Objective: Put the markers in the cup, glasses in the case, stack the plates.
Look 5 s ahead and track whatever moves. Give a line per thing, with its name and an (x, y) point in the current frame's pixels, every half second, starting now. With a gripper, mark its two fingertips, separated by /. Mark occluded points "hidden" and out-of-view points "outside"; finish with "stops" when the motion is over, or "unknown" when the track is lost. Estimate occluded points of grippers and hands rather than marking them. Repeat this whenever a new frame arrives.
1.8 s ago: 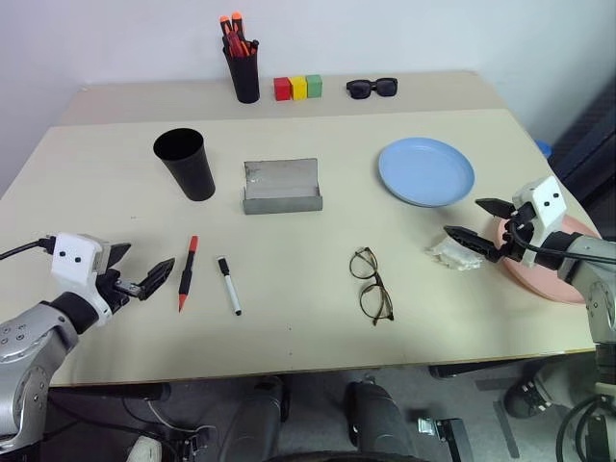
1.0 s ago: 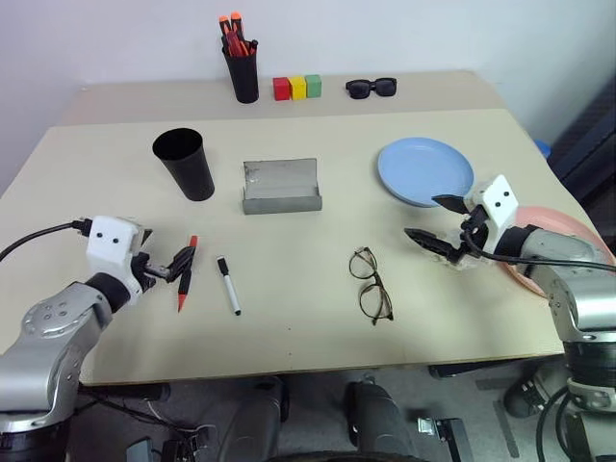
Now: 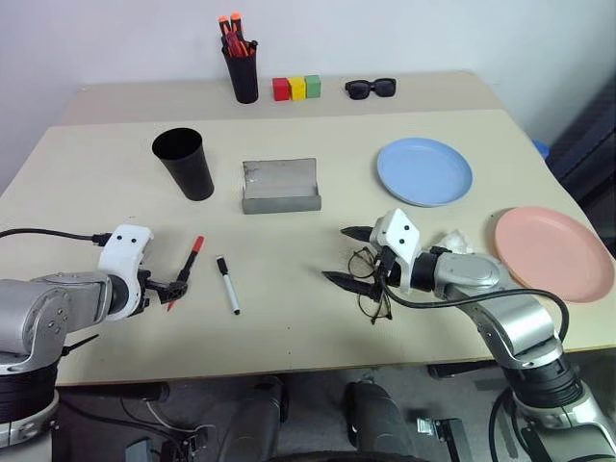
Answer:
red and black marker: (186, 273) (183, 212) (169, 139) (137, 74) (145, 93) (187, 127) (249, 174) (258, 183) (258, 183) hidden (244, 183)
left gripper: (179, 287)/(187, 288) (179, 238)/(187, 239) (170, 174)/(178, 176) (147, 107)/(155, 107) (157, 121)/(163, 119) (158, 133)/(173, 130) (162, 124)/(191, 121) (211, 131)/(240, 130) (249, 168)/(277, 165) (251, 179)/(274, 176) (254, 183)/(267, 180)
right gripper: (322, 272)/(340, 231) (313, 261)/(333, 219) (297, 231)/(320, 189) (264, 171)/(297, 132) (256, 168)/(292, 133) (257, 171)/(292, 135) (257, 175)/(292, 139) (259, 178)/(294, 142) (267, 182)/(301, 148) (276, 183)/(310, 151) (279, 182)/(314, 151)

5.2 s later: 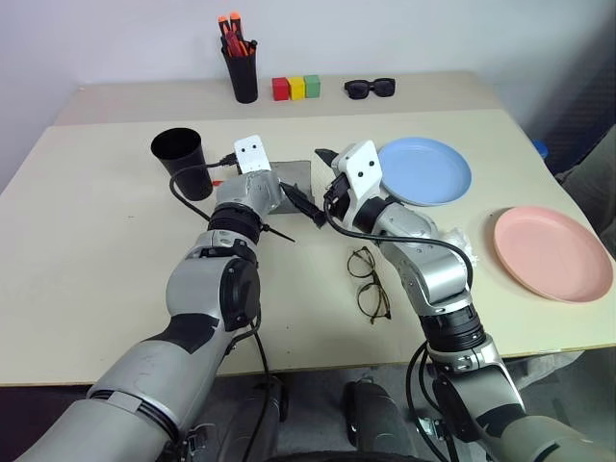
red and black marker: (244, 183) (243, 185) hidden hidden (246, 125) (162, 73) (126, 82) (145, 103) (185, 153) stops
left gripper: (256, 184)/(264, 182) (254, 184)/(261, 182) (253, 183)/(260, 182) (251, 183)/(258, 183) (251, 151)/(258, 150) (173, 100)/(180, 98) (138, 108)/(144, 106) (154, 126)/(161, 124) (150, 132)/(179, 126) (145, 136)/(201, 137) (191, 251)/(230, 249)
right gripper: (279, 182)/(315, 151) (282, 182)/(317, 149) (282, 181)/(317, 149) (281, 181)/(317, 149) (286, 182)/(321, 150) (269, 162)/(306, 132) (260, 164)/(295, 132) (259, 167)/(295, 136) (258, 170)/(293, 137) (288, 197)/(315, 157) (309, 244)/(322, 197)

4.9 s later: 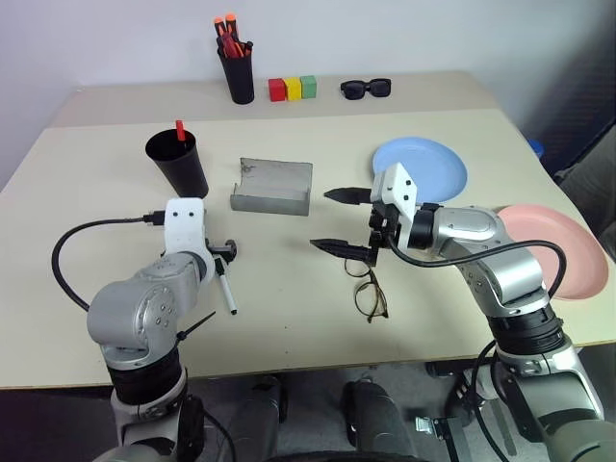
white marker with black cap: (229, 285) (215, 287) (206, 207) (171, 115) (165, 104) hidden hidden (195, 167) stops
gray glasses case: (276, 187) (276, 187) (276, 187) (276, 187) (276, 187) (276, 187) (276, 187) (276, 187) (279, 193) (287, 207) (282, 226)
left gripper: (188, 248)/(232, 245) (202, 264)/(222, 261) (202, 173)/(214, 172) (163, 83)/(173, 83) (153, 76)/(164, 76) (150, 93)/(177, 92) (210, 95)/(255, 118) (244, 155)/(276, 182) (262, 201)/(278, 222) (278, 228)/(284, 235) (275, 223)/(281, 239)
right gripper: (310, 241)/(323, 194) (307, 256)/(319, 207) (289, 229)/(308, 184) (271, 198)/(300, 162) (261, 203)/(292, 170) (259, 206)/(291, 173) (284, 203)/(315, 170) (325, 238)/(347, 199) (347, 259)/(367, 219) (353, 262)/(375, 223) (362, 273)/(386, 244)

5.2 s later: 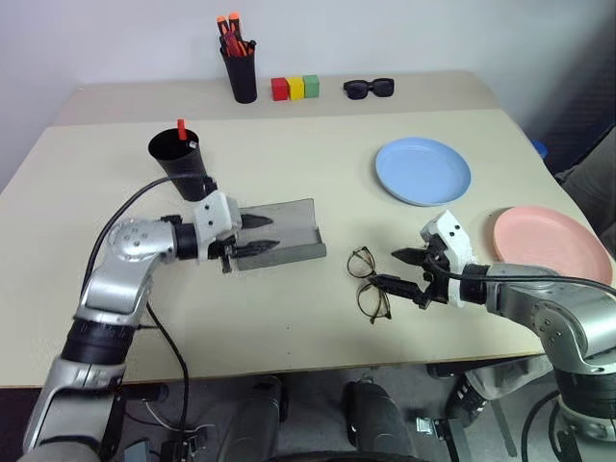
gray glasses case: (279, 235) (279, 235) (279, 235) (279, 235) (279, 235) (279, 235) (279, 235) (279, 237) (282, 246) (285, 252) (285, 252)
tortoiseshell eyeglasses: (372, 285) (371, 276) (370, 258) (310, 207) (275, 232) (278, 246) (278, 246) (278, 246) (278, 246) hidden hidden
blue plate: (424, 171) (424, 171) (424, 171) (424, 171) (424, 171) (424, 171) (424, 171) (424, 171) (424, 171) (424, 171) (456, 167)
left gripper: (273, 220)/(280, 242) (269, 266)/(276, 288) (254, 264)/(265, 285) (214, 237)/(231, 251) (212, 243)/(230, 256) (220, 214)/(235, 223) (248, 171)/(252, 174) (260, 197)/(264, 201) (269, 221)/(272, 225) (282, 242)/(285, 246) (305, 242)/(308, 246)
right gripper: (367, 278)/(391, 253) (365, 274)/(382, 259) (368, 256)/(374, 250) (308, 204)/(312, 199) (272, 228)/(275, 216) (278, 241)/(283, 210) (312, 246)/(324, 216) (352, 255)/(366, 223) (371, 232)/(388, 207) (391, 210)/(404, 196) (428, 206)/(435, 195)

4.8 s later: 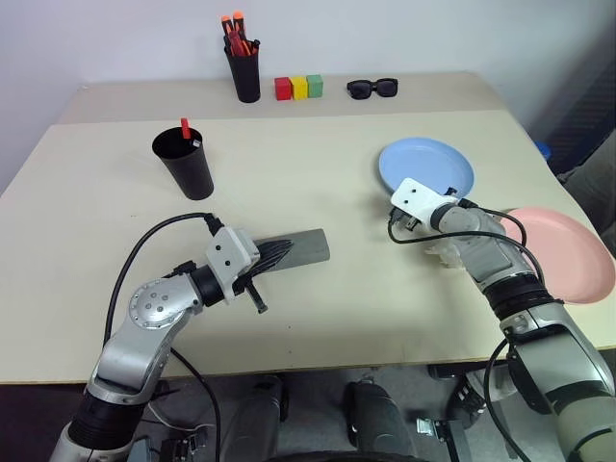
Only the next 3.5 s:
blue plate: (424, 171) (492, 161) (562, 197) (563, 224) (564, 250) (564, 255) stops
crumpled white tissue: (454, 250) (463, 254) (466, 255) (465, 254) (464, 252) hidden hidden hidden
left gripper: (291, 241)/(294, 244) (322, 244)/(325, 248) (347, 248)/(349, 251) (349, 243)/(351, 247) (352, 239)/(354, 242) (320, 231)/(323, 234) (269, 217)/(272, 220) (206, 212)/(211, 214)
right gripper: (398, 205)/(405, 195) (462, 207)/(468, 194) (517, 239)/(524, 226) (494, 248)/(500, 239) (470, 258)/(476, 252) (458, 247)/(474, 235) (446, 227)/(475, 202) (423, 213)/(458, 179)

